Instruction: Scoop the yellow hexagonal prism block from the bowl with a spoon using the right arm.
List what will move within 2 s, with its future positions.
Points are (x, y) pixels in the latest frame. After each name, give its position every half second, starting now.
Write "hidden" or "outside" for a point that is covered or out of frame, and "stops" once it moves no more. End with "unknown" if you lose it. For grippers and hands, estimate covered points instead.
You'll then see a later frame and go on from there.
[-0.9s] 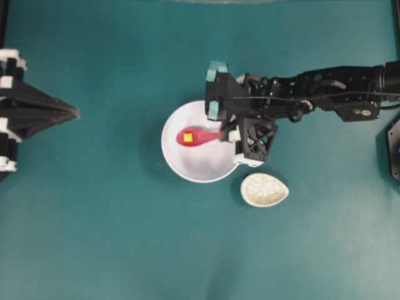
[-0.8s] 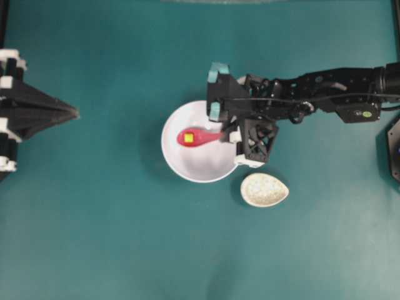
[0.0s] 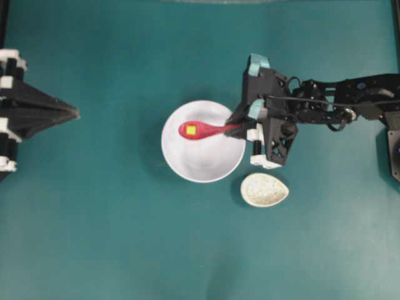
red spoon: (209, 129) (211, 126) (219, 121) (222, 121) (224, 121)
yellow block: (191, 130) (189, 126) (198, 121) (200, 121) (203, 121)
robot's right gripper: (235, 127) (237, 124) (249, 120) (256, 120) (256, 119)

